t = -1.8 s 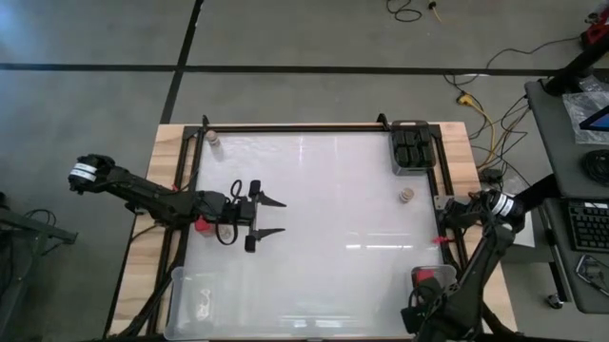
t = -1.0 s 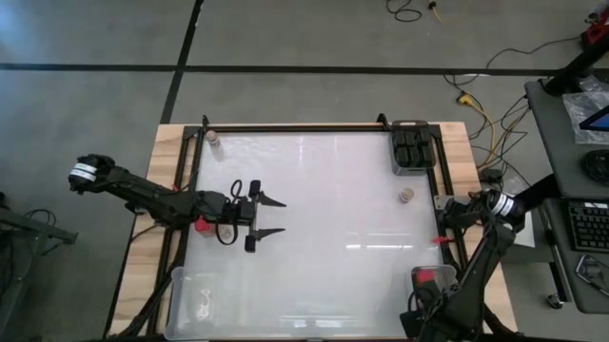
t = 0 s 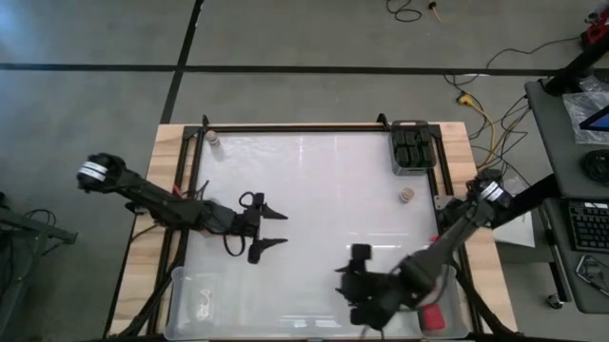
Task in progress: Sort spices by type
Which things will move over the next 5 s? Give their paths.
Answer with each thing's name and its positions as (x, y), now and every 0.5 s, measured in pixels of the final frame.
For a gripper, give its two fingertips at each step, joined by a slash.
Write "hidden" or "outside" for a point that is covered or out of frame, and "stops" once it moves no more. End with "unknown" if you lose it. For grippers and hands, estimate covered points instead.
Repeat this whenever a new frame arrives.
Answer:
robot's left gripper: (288, 219)/(288, 239) (300, 223)/(301, 243) (300, 226)/(301, 242) (265, 217)/(269, 232) (210, 223)/(222, 232) (194, 223)/(210, 224) (194, 220)/(210, 219) (197, 221)/(212, 219) (195, 221)/(211, 220) (196, 223)/(212, 223) (194, 219)/(213, 218)
robot's right gripper: (338, 289)/(338, 273) (311, 253)/(311, 253) (300, 228)/(300, 228) (297, 217)/(297, 217) (296, 219)/(296, 219) (297, 220)/(297, 220) stops

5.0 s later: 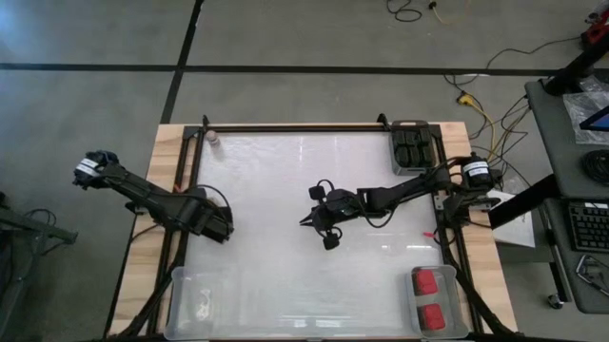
robot's left gripper: (194, 219)/(213, 218) (194, 222)/(213, 221) (206, 223)/(223, 222) (217, 219)/(234, 219) (232, 214)/(244, 216) (265, 192)/(274, 202) (321, 203)/(321, 216) (339, 213)/(338, 225) (340, 216)/(339, 231) (329, 217)/(326, 233) (315, 204)/(316, 221)
robot's right gripper: (300, 222)/(300, 222) (300, 222)/(300, 222) (300, 223)/(300, 222) (300, 223)/(300, 222) (300, 223)/(300, 222) (319, 190)/(319, 190) (356, 197)/(356, 197) (376, 225)/(376, 225) (376, 232)/(376, 227) (364, 239)/(364, 224) (346, 239)/(346, 219)

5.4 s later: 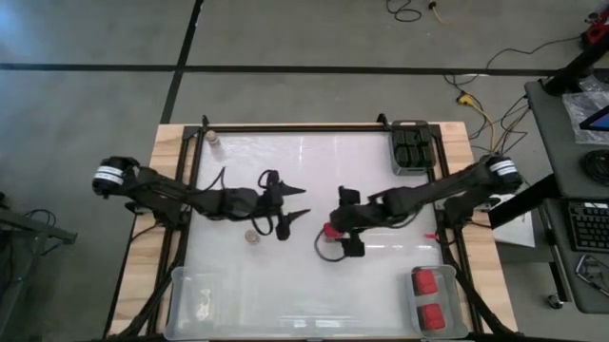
small clear plastic bin: (437, 302) (437, 302) (437, 302) (437, 302) (437, 302) (437, 302) (437, 302) (437, 302) (436, 300) (427, 295) (425, 294)
robot's left gripper: (306, 191)/(310, 208) (303, 191)/(307, 208) (304, 190)/(308, 208) (303, 191)/(307, 208) (306, 177)/(311, 195) (311, 171)/(317, 189) (313, 166)/(319, 184) stops
robot's right gripper: (335, 238)/(334, 216) (330, 241)/(328, 220) (334, 241)/(333, 225) (336, 246)/(335, 233) (366, 273)/(370, 259) (404, 288)/(416, 279) (430, 292)/(445, 287) (447, 298)/(463, 295) (443, 299)/(458, 296) (434, 301)/(449, 298) (430, 309)/(444, 305)

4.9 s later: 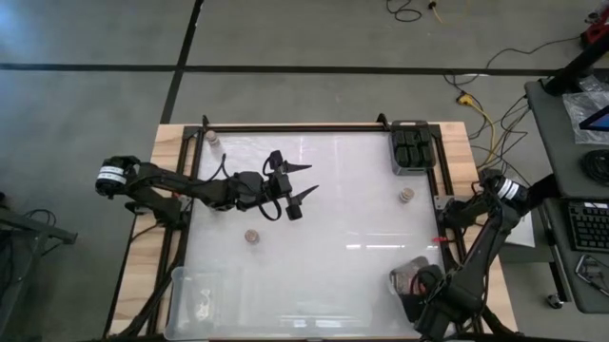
square spice jar with red lid: (417, 287) (414, 289) (415, 300) (415, 308) (416, 316) (416, 316) (416, 316) (414, 316) (412, 315) (410, 317) (408, 319)
small clear plastic bin: (425, 294) (422, 294) (424, 300) (424, 302) (424, 302) (424, 302) (424, 302) (422, 301) (419, 300) stops
robot's left gripper: (312, 166)/(318, 184) (312, 166)/(318, 184) (312, 166)/(318, 184) (312, 166)/(318, 184) (319, 220)/(311, 238) (342, 239)/(333, 254) (351, 251)/(343, 267) (350, 252)/(342, 269) (374, 262)/(369, 280) (383, 276)/(378, 293) (389, 273)/(385, 290)
robot's right gripper: (430, 308)/(444, 305) (432, 316)/(446, 311) (431, 326)/(445, 320) (428, 327)/(446, 321) (429, 304)/(441, 301) (429, 292)/(429, 292) (430, 294)/(430, 294) (416, 293)/(416, 293) (424, 288)/(424, 287) (423, 290)/(423, 290) (415, 290)/(415, 290)

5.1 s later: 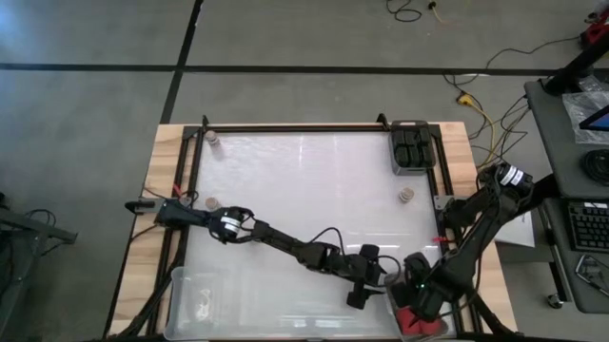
square spice jar with red lid: (407, 319) (397, 317) (387, 314) (386, 312) (389, 313) stops
square spice jar with red lid: (429, 321) (418, 323) (406, 324) stops
small clear plastic bin: (416, 303) (409, 304) stops
robot's left gripper: (389, 273)/(384, 290) (388, 271)/(384, 288) (387, 266)/(384, 283) (386, 265)/(383, 282) (377, 264)/(374, 280) (369, 285)/(365, 302) (379, 284)/(376, 302) stops
robot's right gripper: (414, 291)/(414, 291) (411, 292)/(411, 292) (410, 293)/(410, 293) (410, 292)/(410, 292) (413, 292)/(413, 292) (414, 290)/(414, 290) (410, 292)/(410, 292) (407, 293)/(407, 293) (403, 293)/(403, 293) (398, 292)/(398, 292) (396, 292)/(396, 292)

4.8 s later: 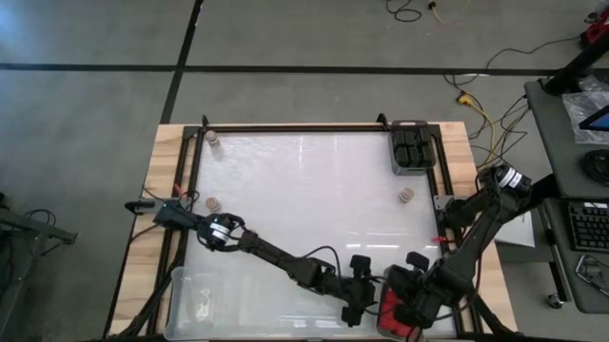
square spice jar with red lid: (388, 316) (390, 317) (392, 317) (392, 318) (393, 318) (393, 319) (393, 319) hidden hidden hidden (418, 321)
square spice jar with red lid: (406, 324) (408, 324) (410, 324) (410, 324) (410, 324) (410, 324) (410, 324) (422, 323) (433, 322) stops
small clear plastic bin: (404, 303) (406, 303) (407, 304) (407, 304) (407, 304) (408, 304) (408, 305) (419, 304) (428, 303) stops
robot's left gripper: (381, 283)/(378, 301) (384, 281)/(381, 299) (384, 274)/(381, 292) (349, 247)/(347, 263) (322, 229)/(323, 247) (322, 228)/(325, 246) (326, 231)/(329, 249) (326, 232)/(329, 250) (325, 233)/(328, 251) (322, 233)/(324, 251) (271, 218)/(277, 234)
robot's right gripper: (396, 292)/(396, 292) (396, 291)/(396, 291) (397, 293)/(397, 293) (378, 294)/(380, 285) (358, 301)/(361, 289) (363, 302)/(366, 291) (369, 301)/(372, 290) (382, 307)/(384, 294) (397, 311)/(397, 300) (398, 313)/(398, 302) (363, 291)/(364, 276)

